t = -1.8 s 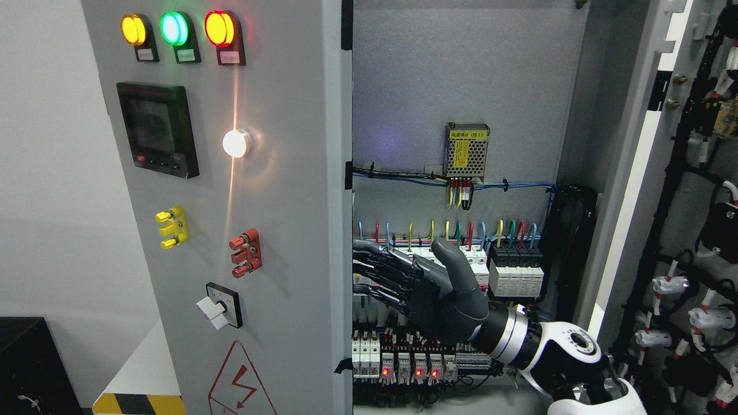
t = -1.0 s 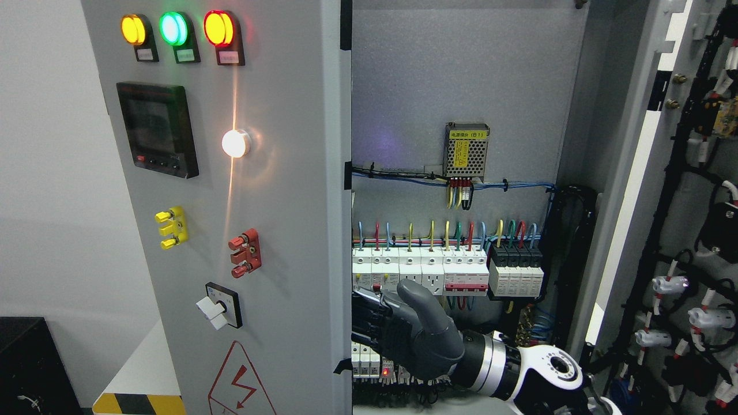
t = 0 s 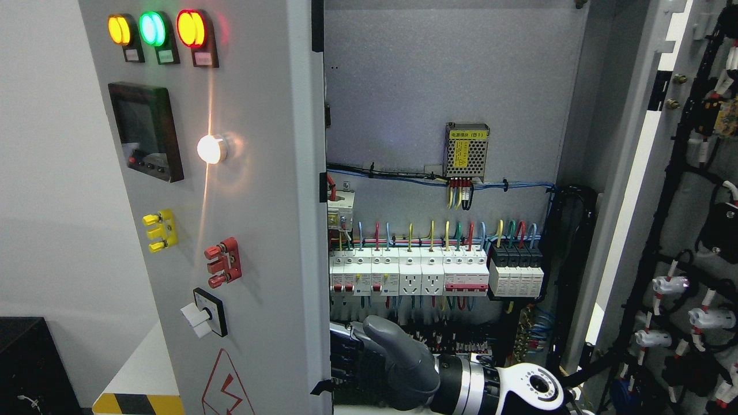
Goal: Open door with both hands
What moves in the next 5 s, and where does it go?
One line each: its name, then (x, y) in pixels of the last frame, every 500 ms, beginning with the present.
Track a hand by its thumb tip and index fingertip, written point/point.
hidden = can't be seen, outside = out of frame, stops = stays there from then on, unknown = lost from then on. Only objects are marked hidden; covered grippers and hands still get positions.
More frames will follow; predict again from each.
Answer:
grey cabinet door with indicator lamps and meter: (221, 203) (205, 205) (183, 206) (158, 206) (132, 207) (98, 207) (83, 207) (76, 210) stops
right robot hand: (368, 322)/(307, 325) (344, 334)/(285, 334) (317, 349)/(257, 349) (288, 365)/(224, 367) (260, 381)/(191, 386) (230, 400)/(148, 411) (217, 408)/(141, 414) (205, 408)/(134, 414) (212, 404)/(138, 413) (220, 400)/(141, 410) (227, 397)/(145, 408)

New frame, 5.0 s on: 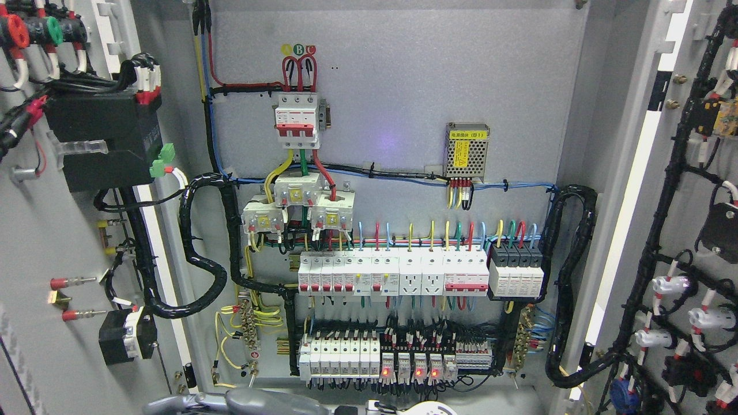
right robot hand: (227, 397)/(145, 408) (313, 390)/(226, 392) (355, 405)/(299, 400) (396, 413)/(357, 405) (421, 414)/(385, 407) outside outside outside outside (635, 356)/(630, 370) (648, 354)/(639, 369)

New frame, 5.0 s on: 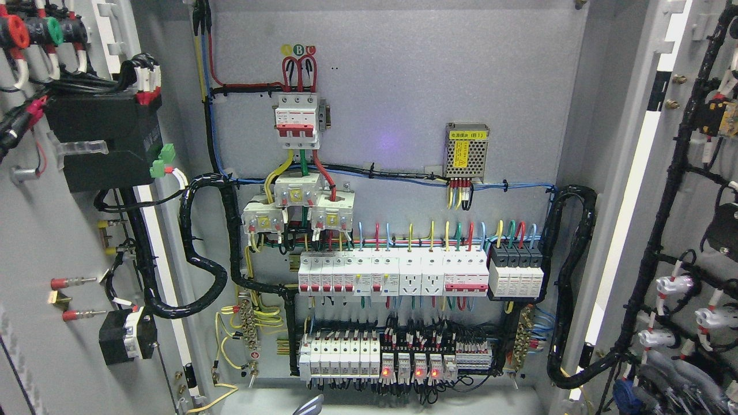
grey cabinet door with indicator lamps and meter: (74, 214) (74, 214) (73, 215) (72, 216) (70, 219) (67, 220) (66, 221) (64, 222) stops
left robot hand: (321, 397)/(316, 413) (296, 397)/(291, 413) (269, 393)/(266, 409) (244, 391)/(243, 407) (219, 389)/(219, 405) (191, 384)/(194, 401) (153, 381)/(158, 397) (113, 379)/(121, 394) (74, 377)/(83, 391) (47, 376)/(56, 392) (28, 377)/(35, 393)
right robot hand: (648, 354)/(639, 369) (656, 356)/(648, 371) (671, 357)/(662, 372) (686, 355)/(677, 370) (707, 355)/(698, 371) (723, 360)/(713, 376) outside outside outside outside outside

